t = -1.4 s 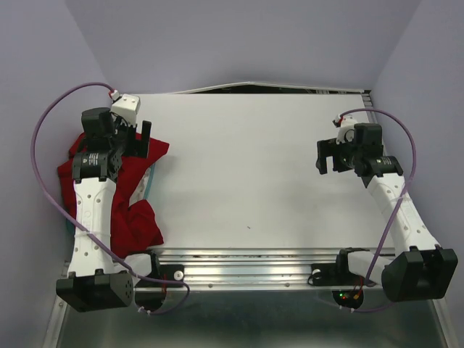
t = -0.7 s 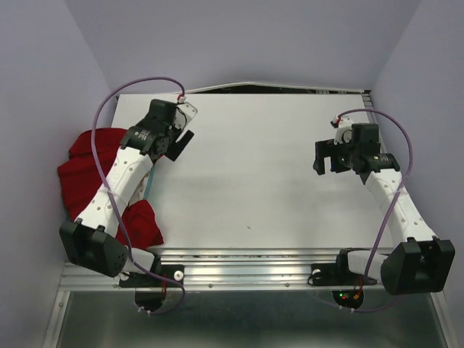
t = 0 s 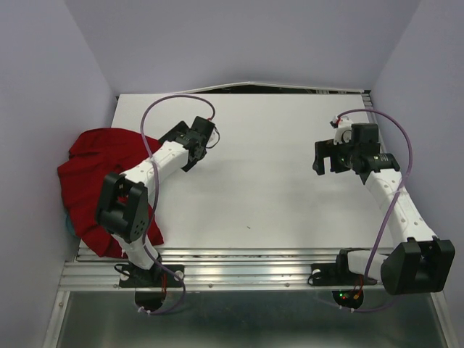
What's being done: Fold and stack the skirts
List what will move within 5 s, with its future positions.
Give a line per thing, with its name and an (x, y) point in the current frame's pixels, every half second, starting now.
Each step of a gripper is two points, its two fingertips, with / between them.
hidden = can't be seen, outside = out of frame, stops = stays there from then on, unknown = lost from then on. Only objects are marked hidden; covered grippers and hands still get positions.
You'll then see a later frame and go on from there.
plain red pleated skirt: (109, 190) (109, 190) (109, 190) (109, 190) (127, 183) (146, 162) (152, 119) (255, 140) (257, 163) (254, 172) (253, 170)
blue plastic basket: (111, 189) (111, 189) (111, 189) (111, 189) (121, 184) (130, 181) stops
robot's left gripper: (161, 143)/(176, 161) (160, 145)/(172, 163) (156, 143)/(165, 158) (156, 145)/(158, 148) (151, 110)/(151, 110) (102, 61)/(102, 61) (138, 24)/(138, 24) (243, 71)/(243, 71) (259, 147)/(259, 147) (231, 136)/(241, 147) (186, 177)/(193, 181)
robot's right gripper: (314, 166)/(338, 161) (315, 165)/(339, 161) (316, 165)/(340, 160) (317, 164)/(341, 160) (317, 164)/(341, 160) (313, 165)/(335, 160) (311, 158)/(333, 153) (312, 150)/(334, 144) (307, 158)/(328, 149) (302, 164)/(319, 155) (279, 179)/(290, 159)

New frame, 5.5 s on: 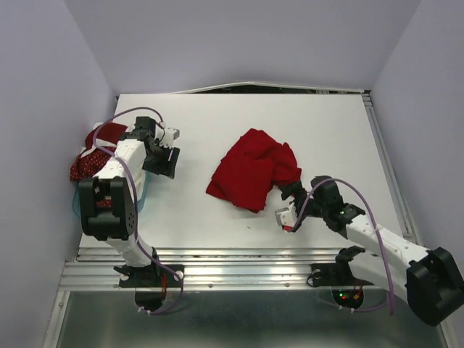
plain red pleated skirt: (253, 170) (254, 170) (253, 170) (256, 166) (267, 169) (266, 170) (262, 169) (260, 166) (259, 167) (262, 193) (264, 198)
robot's left gripper: (159, 173)/(173, 177) (163, 172)/(177, 176) (164, 167)/(177, 172) (194, 153)/(206, 164) (244, 169)/(251, 184) (264, 171)/(265, 176) (264, 185)/(265, 188) (256, 176)/(258, 183) (260, 176)/(260, 176) (275, 185)/(277, 193) (253, 192)/(257, 202)
robot's right gripper: (283, 208)/(277, 187) (265, 205)/(257, 191) (251, 174)/(251, 174) (258, 117)/(258, 116) (284, 132)/(284, 132) (290, 139)/(291, 139) (289, 141)/(290, 141) (289, 147)/(290, 147) (291, 147)/(291, 147) (290, 159)/(291, 158) (293, 164)/(293, 164)

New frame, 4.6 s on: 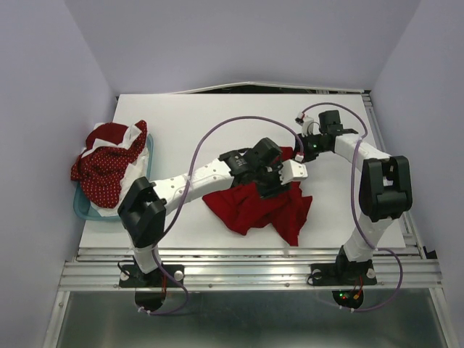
robot's left gripper: (274, 185)/(276, 196) (254, 192)/(258, 203) (268, 212)/(268, 227) (262, 205)/(262, 207) (235, 162)/(235, 162) (224, 175)/(230, 179) (233, 174)/(239, 185) (233, 181)/(236, 194) (238, 178)/(240, 191) (243, 186)/(243, 199) (240, 184)/(241, 194)
robot's right gripper: (290, 161)/(291, 161) (293, 165)/(294, 165) (293, 170)/(294, 170) (293, 170)/(294, 170) (296, 168)/(296, 168) (290, 173)/(291, 172) stops

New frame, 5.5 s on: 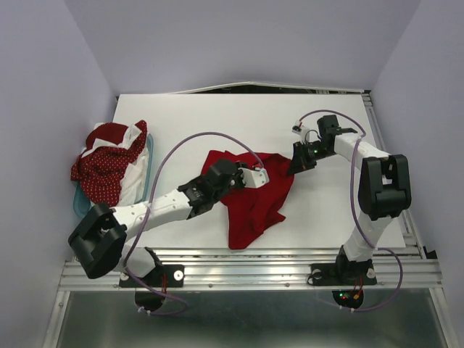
plain red pleated skirt: (251, 191) (251, 191) (251, 191) (250, 190) (249, 189) (249, 189) (251, 184) (257, 164) (258, 162) (248, 182) (246, 180)
robot's left gripper: (236, 165)/(237, 168) (232, 170)/(233, 178) (231, 177)/(232, 188) (233, 168)/(234, 176) (237, 167)/(239, 176) (237, 172)/(239, 183) (235, 171)/(236, 175) (228, 128)/(228, 128) (223, 150)/(223, 150) (227, 185)/(227, 185) (226, 170)/(230, 173)
robot's right gripper: (287, 173)/(288, 173) (287, 174)/(288, 173) (287, 174)/(288, 174) (287, 174)/(288, 174) (287, 174)/(288, 174) (287, 175)/(288, 174) (288, 174)/(289, 174) (299, 140)/(300, 139) (304, 135)/(305, 134) (289, 187)/(290, 186) (288, 184)/(289, 183)

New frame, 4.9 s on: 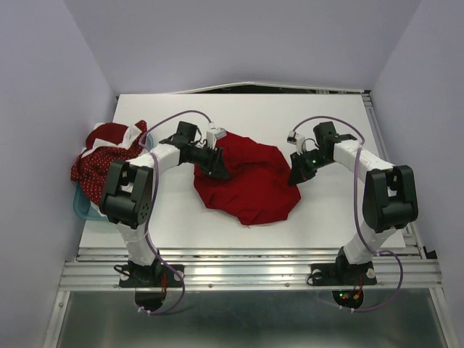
plain red pleated skirt: (246, 180) (246, 180) (251, 171) (256, 149) (257, 159) (259, 163) (257, 157) (258, 158) (257, 172) (252, 176) (247, 177)
robot's left gripper: (226, 174)/(230, 177) (225, 162)/(230, 165) (228, 151)/(228, 151) (206, 108)/(206, 108) (234, 146)/(234, 146) (199, 124)/(199, 124) (207, 132)/(207, 132) (186, 99)/(186, 99) (183, 120)/(183, 120) (189, 115)/(202, 117) (194, 127)/(205, 131)
robot's right gripper: (288, 184)/(289, 184) (288, 183)/(289, 182) (297, 175)/(298, 175) (318, 124)/(319, 123) (298, 140)/(298, 139) (316, 130)/(316, 130) (319, 136)/(319, 136) (340, 93)/(342, 92) (338, 107)/(340, 106) (306, 121)/(322, 124) (305, 144)/(314, 142)

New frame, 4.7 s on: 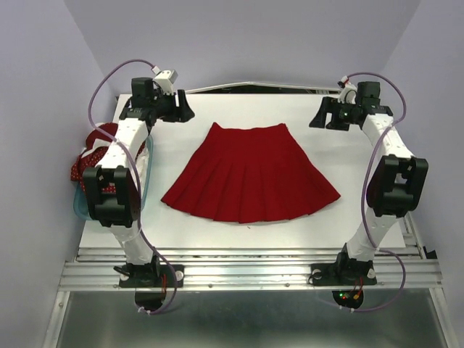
plain red pleated skirt: (250, 177) (245, 178) (241, 178) (227, 179) (222, 178) (234, 189) (248, 197) stops
robot's left gripper: (181, 113)/(195, 114) (198, 145)/(208, 148) (203, 165)/(211, 166) (220, 134)/(229, 138) (201, 116)/(213, 122) (199, 156)/(208, 162) (219, 181)/(223, 186) (215, 148)/(222, 158) (208, 124)/(218, 133) (209, 122)/(219, 132) (212, 110)/(221, 121)
robot's right gripper: (310, 125)/(325, 126) (300, 159)/(307, 157) (296, 188)/(300, 184) (250, 217)/(253, 212) (265, 170)/(270, 166) (281, 197)/(285, 192) (280, 188)/(285, 182) (288, 140)/(296, 134) (286, 147)/(292, 142) (290, 156)/(293, 153) (291, 154)/(291, 154)

